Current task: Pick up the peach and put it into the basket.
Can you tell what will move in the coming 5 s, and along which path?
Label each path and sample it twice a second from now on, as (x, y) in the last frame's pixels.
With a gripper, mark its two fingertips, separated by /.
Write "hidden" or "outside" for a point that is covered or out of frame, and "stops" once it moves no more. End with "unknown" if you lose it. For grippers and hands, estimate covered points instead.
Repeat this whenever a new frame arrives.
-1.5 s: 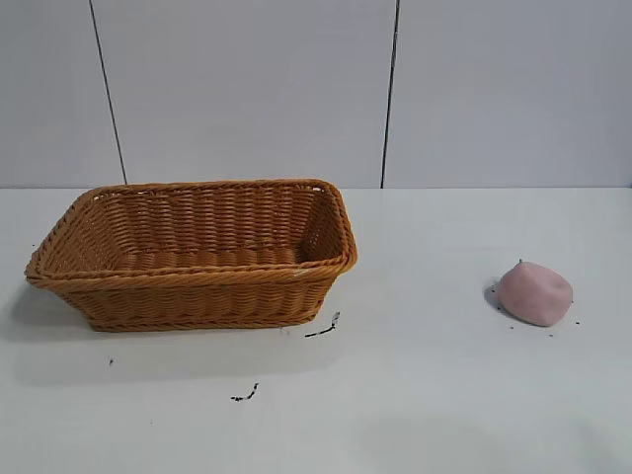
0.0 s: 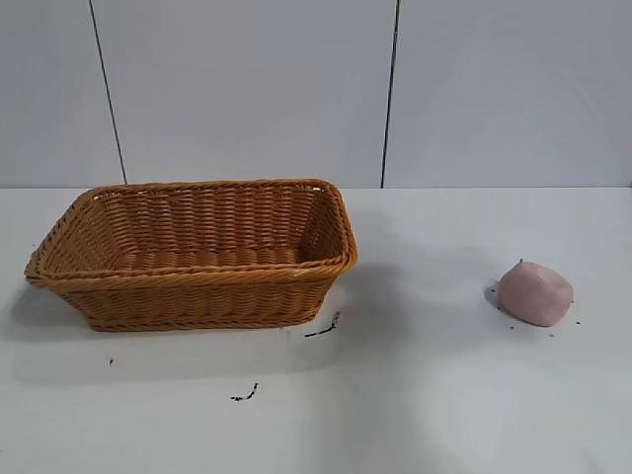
pink peach: (535, 293) (536, 294) (537, 295) (537, 295) (479, 201) (418, 103) (266, 80) (213, 229) (201, 260) stops
black robot gripper: outside outside outside (515, 297)/(569, 289) (462, 204)/(502, 197) (406, 106)/(432, 101) (258, 85)/(275, 78) (205, 237)/(224, 226) (163, 222)/(248, 196) (280, 142)/(358, 128) (443, 111)/(524, 106)

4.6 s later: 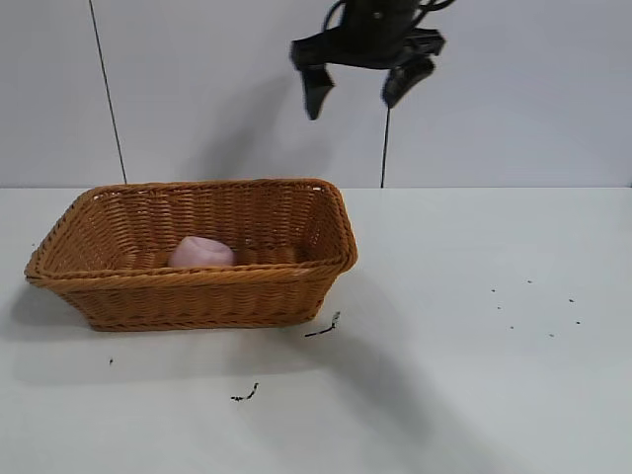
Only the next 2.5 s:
black robot gripper: (313, 119)/(389, 109) (487, 108)/(569, 105) outside outside outside outside

